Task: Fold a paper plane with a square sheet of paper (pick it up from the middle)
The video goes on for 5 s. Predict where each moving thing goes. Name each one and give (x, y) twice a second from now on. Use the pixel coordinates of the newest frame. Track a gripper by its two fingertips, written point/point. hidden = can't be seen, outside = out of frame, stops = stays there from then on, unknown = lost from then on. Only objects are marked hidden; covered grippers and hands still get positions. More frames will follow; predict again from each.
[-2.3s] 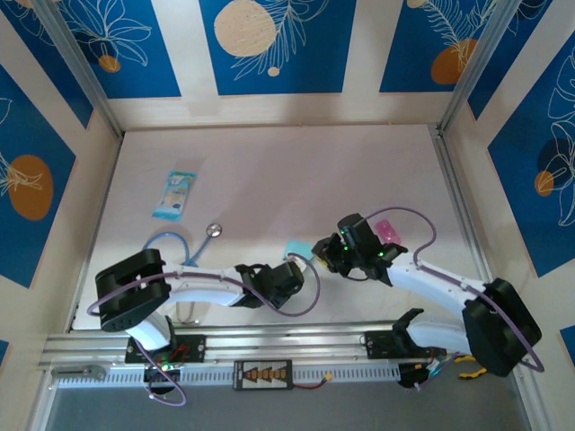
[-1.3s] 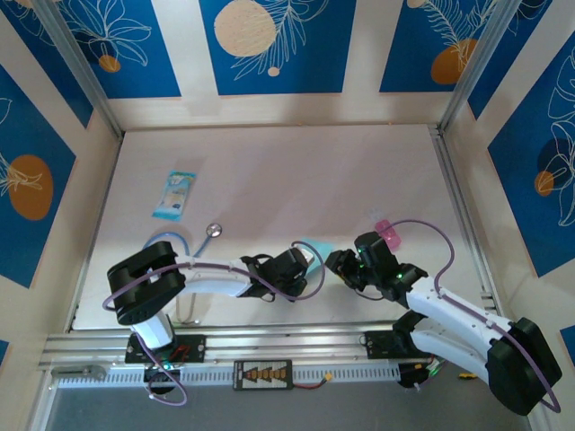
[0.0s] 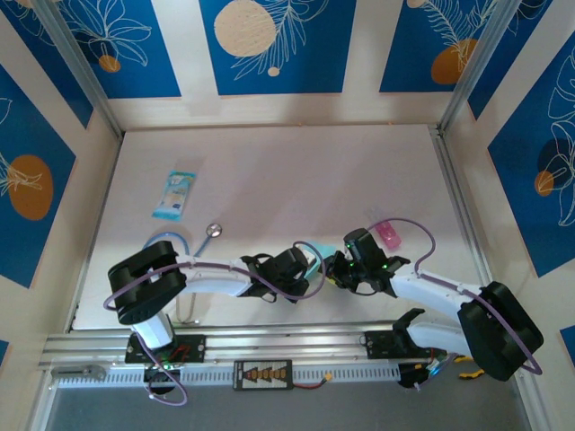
robot's right gripper: (321, 270)/(326, 274) (319, 270)/(323, 273) (316, 271)/(319, 272) (315, 272)/(317, 273) (315, 272)/(316, 273) (315, 272)/(316, 274) (314, 273)/(316, 274) (317, 272)/(318, 273) (317, 270)/(318, 271) (317, 264)/(318, 264) (315, 266)/(315, 266)

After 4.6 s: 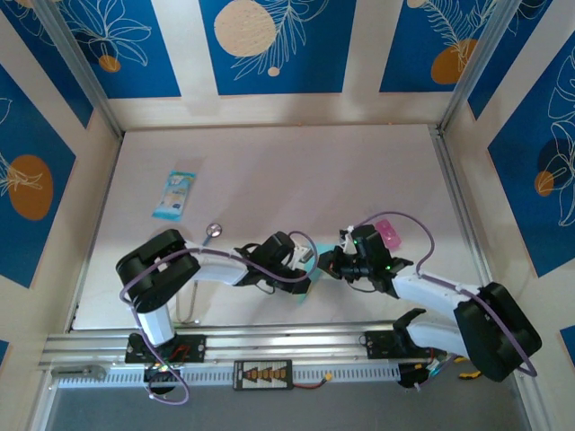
robot's left gripper: (309, 287)/(309, 287) (311, 285)/(311, 285) (311, 284)/(312, 284) (311, 282)/(311, 282) (311, 282)/(311, 282) (309, 281)/(312, 281) (307, 283)/(308, 283) (305, 286)/(306, 286) (299, 289)/(300, 289) (296, 293)/(298, 294) (294, 296)/(296, 297)

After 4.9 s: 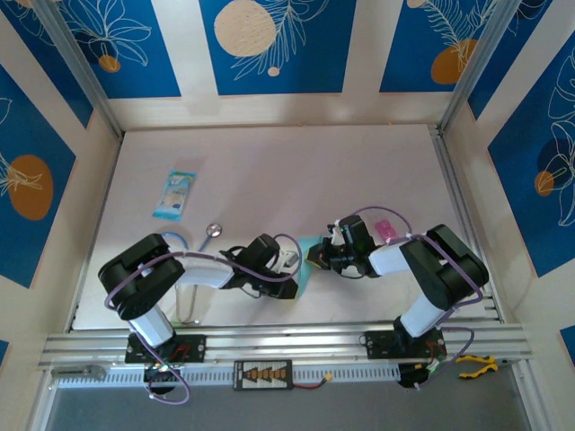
robot's left gripper: (295, 296)/(297, 296) (293, 294)/(298, 295) (299, 285)/(304, 286) (298, 285)/(304, 286) (301, 286)/(302, 286) (301, 291)/(302, 291) (301, 293)/(302, 293) (301, 296)/(301, 296) (300, 298)/(300, 299) (287, 299)/(292, 300) (312, 275)/(314, 275)

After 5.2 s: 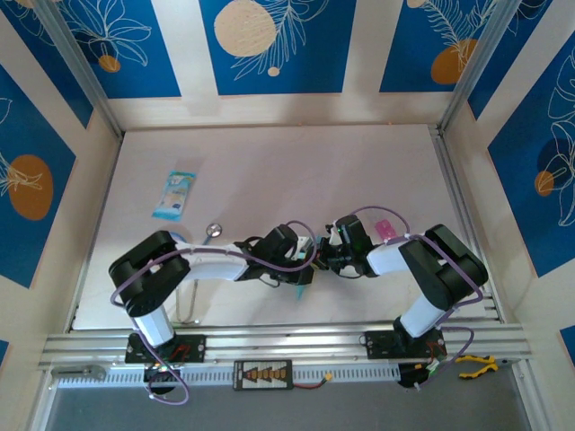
robot's left gripper: (310, 278)/(312, 278) (305, 286)/(307, 286) (299, 300)/(301, 300) (291, 295)/(292, 296) (300, 270)/(302, 270) (305, 269)/(306, 269) (302, 273)/(303, 274) (297, 279)/(297, 279) stops
robot's right gripper: (305, 258)/(305, 258) (305, 258)/(305, 259) (305, 258)/(305, 259) (305, 258)/(305, 259) (304, 258)/(305, 258) (305, 258)/(305, 258) (305, 259)/(306, 259) (318, 254)/(319, 254) (303, 264)/(304, 264) (308, 257)/(308, 257) (326, 238)/(326, 238)

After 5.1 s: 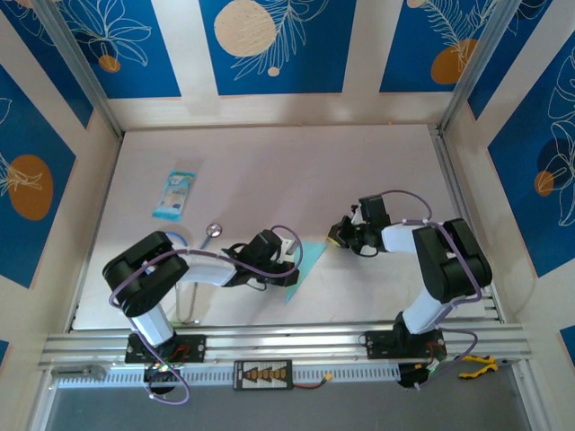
robot's left gripper: (297, 279)/(297, 279) (295, 281)/(295, 281) (294, 278)/(295, 278) (302, 276)/(305, 277) (285, 289)/(288, 290) (286, 280)/(290, 281) (285, 297)/(290, 299) (265, 308)/(269, 309) (265, 272)/(271, 272) (276, 278)/(282, 278) (278, 280)/(284, 280)
robot's right gripper: (329, 236)/(330, 236) (313, 246)/(314, 246) (314, 252)/(314, 252) (313, 252)/(314, 252) (313, 252)/(313, 252) (312, 252)/(313, 252) (312, 252)/(312, 253) (311, 252)/(312, 252) (313, 248)/(318, 250) (315, 267)/(320, 269) (312, 270)/(317, 273)

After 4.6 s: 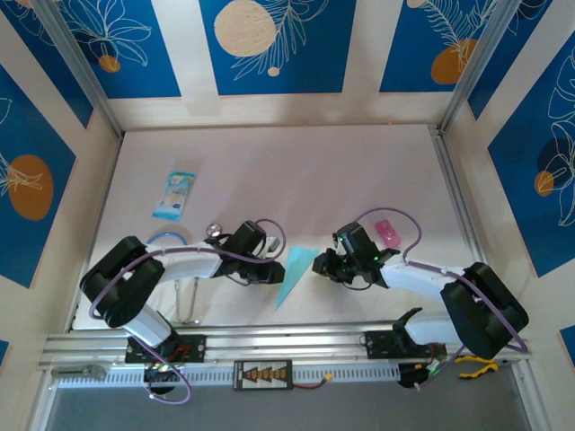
robot's left gripper: (276, 279)/(283, 279) (278, 280)/(285, 280) (282, 281)/(287, 281) (288, 282)/(294, 282) (297, 278)/(299, 278) (292, 272)/(293, 272) (288, 272)/(289, 272) (288, 271)/(289, 271) (284, 272)/(289, 272) (279, 275)/(288, 276) (278, 272)/(288, 273)
robot's right gripper: (314, 268)/(319, 270) (312, 270)/(317, 272) (309, 273)/(312, 274) (307, 273)/(310, 274) (307, 273)/(309, 274) (302, 267)/(308, 269) (292, 264)/(301, 267) (303, 267)/(305, 268) stops

